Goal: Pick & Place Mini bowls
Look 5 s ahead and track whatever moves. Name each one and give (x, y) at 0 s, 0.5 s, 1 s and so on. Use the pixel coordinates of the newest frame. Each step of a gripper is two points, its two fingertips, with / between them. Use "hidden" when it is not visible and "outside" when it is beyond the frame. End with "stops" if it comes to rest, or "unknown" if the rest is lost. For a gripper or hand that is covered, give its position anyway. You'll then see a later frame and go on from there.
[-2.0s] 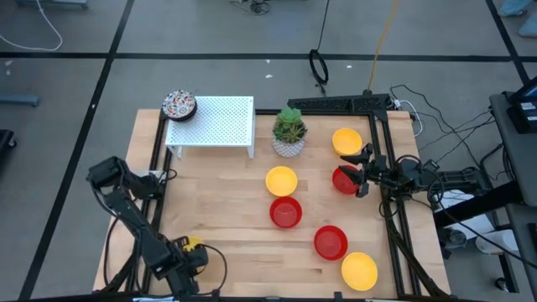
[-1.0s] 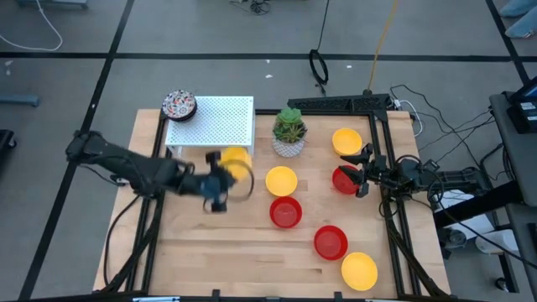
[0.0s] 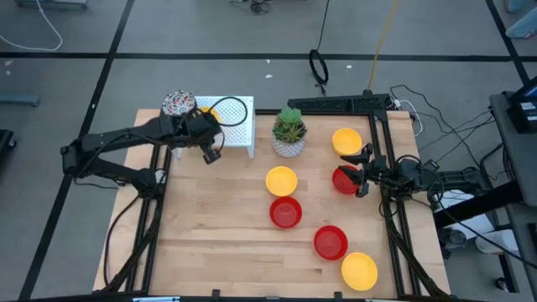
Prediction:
robot's left gripper: (213, 136)/(214, 136) (213, 137)/(214, 137) (213, 137)/(214, 138) (214, 135)/(216, 137) (214, 135)/(216, 137) (213, 134)/(217, 138) (215, 114)/(225, 126) (241, 144)/(245, 156) (263, 174)/(261, 187) (276, 185)/(268, 194) (275, 183)/(270, 189)
robot's right gripper: (339, 166)/(341, 158) (339, 166)/(341, 158) (340, 165)/(341, 157) (340, 165)/(342, 156) (342, 163)/(344, 155) (343, 163)/(344, 154) (345, 158)/(347, 149) (316, 168)/(318, 158) (314, 178)/(315, 169) (315, 186)/(315, 177) (315, 186)/(315, 177)

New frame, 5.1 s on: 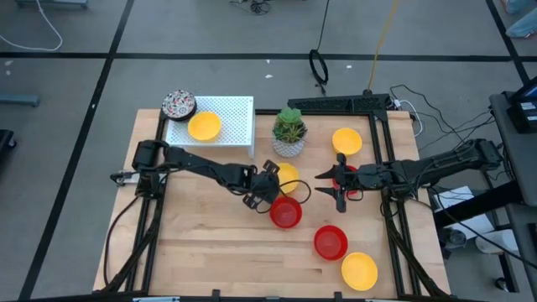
yellow mini bowl: (284, 178) (281, 168) (244, 124) (212, 114) (205, 117) (205, 121) stops
robot's left gripper: (273, 183)/(270, 186) (274, 181)/(274, 182) (250, 141)/(250, 141) (213, 129)/(214, 129) (213, 133)/(213, 133) (211, 136)/(211, 136) (209, 136)/(210, 137) (208, 134)/(211, 138) (208, 132)/(214, 141) (220, 135)/(225, 145) (233, 133)/(238, 143)
robot's right gripper: (315, 186)/(315, 177) (315, 186)/(315, 177) (315, 186)/(315, 177) (315, 186)/(315, 177) (315, 186)/(315, 176) (315, 186)/(315, 177) (315, 186)/(315, 177) (315, 186)/(315, 177) (314, 185)/(315, 176) (333, 216)/(334, 208) (352, 253)/(355, 246)

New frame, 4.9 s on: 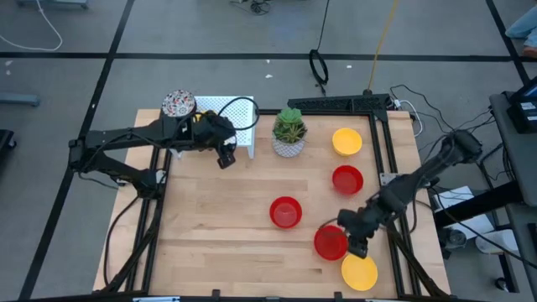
yellow mini bowl: (359, 271) (359, 271) (359, 271) (362, 272) (358, 263) (312, 218) (279, 188) (271, 177) (273, 179) stops
robot's left gripper: (232, 133)/(237, 143) (233, 133)/(238, 144) (233, 134)/(238, 145) (235, 139)/(239, 150) (236, 144)/(240, 155) (237, 145)/(240, 156) (236, 144)/(239, 155) (236, 146)/(239, 157) (236, 146)/(239, 157) (236, 146)/(239, 157) (247, 168)/(246, 179)
robot's right gripper: (350, 250)/(352, 243) (357, 258)/(358, 250) (356, 260)/(356, 251) (358, 261)/(358, 261) (355, 250)/(355, 250) (312, 199)/(312, 199) (277, 170)/(277, 170) (276, 167)/(276, 167) (279, 168)/(279, 168) (278, 169)/(280, 168) (277, 173)/(278, 169)

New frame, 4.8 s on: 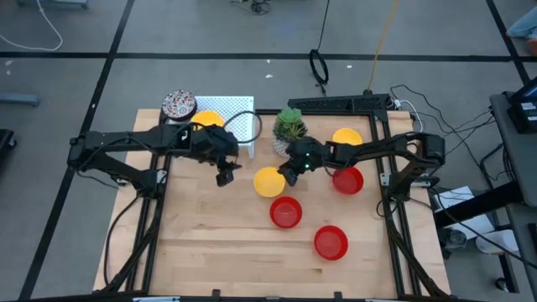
yellow mini bowl: (269, 182) (269, 182) (269, 182) (266, 175) (263, 168) (247, 153) (228, 137) (209, 121) (206, 119) (206, 122) (206, 124)
robot's left gripper: (240, 156)/(242, 166) (253, 182)/(249, 193) (264, 187)/(260, 196) (264, 191)/(261, 199) (261, 187)/(261, 187) (244, 154)/(244, 155) (210, 129)/(210, 129) (210, 129)/(211, 130) (212, 133)/(212, 134) (211, 132)/(213, 135) (211, 131)/(216, 139)
robot's right gripper: (276, 169)/(278, 166) (282, 185)/(281, 180) (295, 202)/(292, 195) (298, 211)/(294, 205) (295, 204)/(293, 200) (302, 194)/(300, 188) (309, 171)/(311, 165) (318, 154)/(320, 149) (322, 147)/(326, 143) (323, 147)/(326, 143) (332, 145)/(336, 140)

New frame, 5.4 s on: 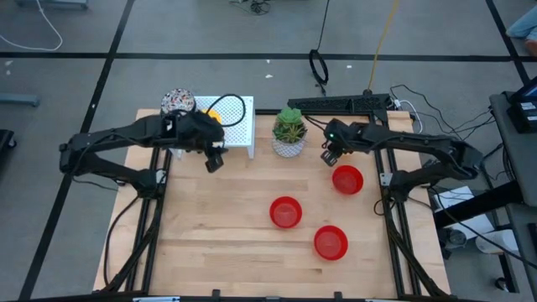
yellow mini bowl: hidden (347, 142) (347, 142) (343, 139) (315, 154) (286, 171) (268, 180) stops
robot's left gripper: (225, 141)/(228, 150) (233, 149)/(235, 159) (233, 154)/(235, 164) (233, 154)/(235, 164) (233, 154)/(235, 164) (233, 154)/(234, 165) (233, 155)/(234, 166) (233, 156)/(234, 166) (233, 156)/(234, 166) (233, 156)/(234, 166) (245, 173)/(244, 184)
robot's right gripper: (332, 145)/(336, 140) (331, 150)/(338, 144) (336, 150)/(337, 149) (333, 149)/(333, 149) (308, 163)/(308, 163) (284, 188)/(284, 188) (262, 195)/(262, 195) (258, 189)/(258, 189) (265, 187)/(265, 187) (264, 191)/(266, 184) (284, 199)/(284, 191)

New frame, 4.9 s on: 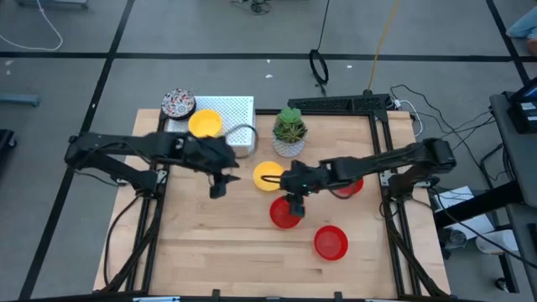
yellow mini bowl: (268, 176) (268, 176) (268, 176) (269, 176) (264, 158) (209, 112) (208, 116) (206, 120) stops
robot's left gripper: (240, 167)/(241, 178) (259, 188)/(256, 198) (267, 186)/(264, 195) (264, 188)/(263, 191) (258, 174)/(258, 175) (215, 128)/(215, 129) (209, 130)/(209, 130) (213, 134)/(213, 134) (211, 129)/(214, 136) (216, 128)/(221, 139) (248, 150)/(250, 161)
robot's right gripper: (280, 197)/(280, 189) (300, 201)/(301, 193) (308, 200)/(308, 192) (309, 199)/(309, 192) (309, 199)/(309, 192) (308, 199)/(308, 191) (306, 198)/(306, 190) (306, 198)/(306, 190) (306, 198)/(306, 190) (309, 182)/(312, 176) (313, 182)/(316, 175)

